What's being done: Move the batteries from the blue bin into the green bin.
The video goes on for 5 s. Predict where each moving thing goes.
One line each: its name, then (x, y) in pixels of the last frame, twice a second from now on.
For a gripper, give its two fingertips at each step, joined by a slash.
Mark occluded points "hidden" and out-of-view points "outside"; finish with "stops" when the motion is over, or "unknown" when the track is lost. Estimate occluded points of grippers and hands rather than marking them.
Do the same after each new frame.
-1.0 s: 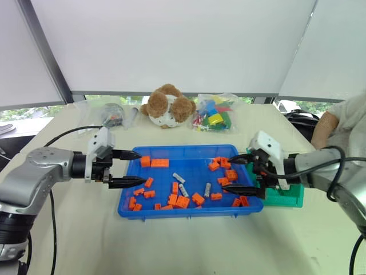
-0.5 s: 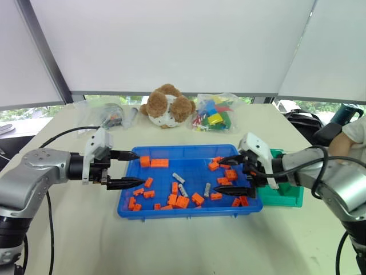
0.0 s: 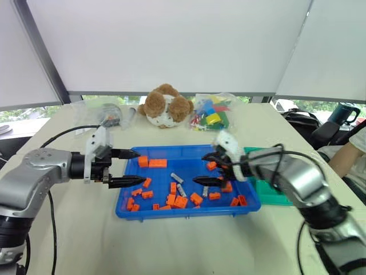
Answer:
gray battery: (177, 178) (177, 178) (174, 178) (177, 168) (211, 173) (245, 178) (273, 183) hidden hidden hidden hidden
gray battery: (181, 190) (181, 190) (186, 191) (188, 190) (189, 190) (190, 190) (190, 190) (190, 190) (190, 190) (191, 189) (213, 170)
orange toy brick: (173, 188) (173, 188) (180, 189) (184, 184) (185, 184) (186, 184) (186, 184) (186, 184) (186, 184) (185, 187) (184, 187)
left gripper: (141, 155)/(146, 179) (141, 155)/(147, 179) (142, 156)/(148, 180) (142, 156)/(149, 180) (144, 155)/(151, 179) (147, 154)/(153, 178) (149, 152)/(154, 177) (147, 153)/(153, 178) stops
right gripper: (201, 158)/(192, 179) (173, 160)/(169, 181) (170, 163)/(169, 182) (174, 168)/(177, 175) (193, 162)/(192, 175) (211, 156)/(207, 175) (212, 161)/(206, 185) (195, 175)/(190, 198) (191, 179)/(186, 201) (192, 182)/(186, 197) (214, 162)/(206, 177)

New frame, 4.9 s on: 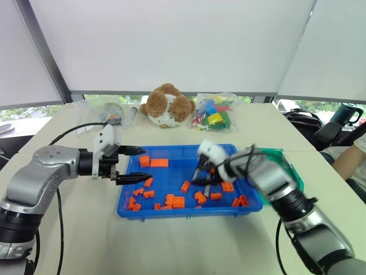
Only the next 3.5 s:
gray battery: (197, 174) (276, 154) (266, 191) (267, 192) hidden hidden hidden (273, 194)
gray battery: (206, 190) (205, 190) (206, 190) (206, 190) (206, 190) (207, 189) (218, 178) (262, 142)
right gripper: (198, 166)/(191, 182) (278, 147)/(265, 158) (275, 151)/(259, 168) (231, 170)/(224, 191) (209, 180)/(206, 201) (205, 181)/(202, 199) (215, 173)/(211, 188) (259, 135)/(252, 150)

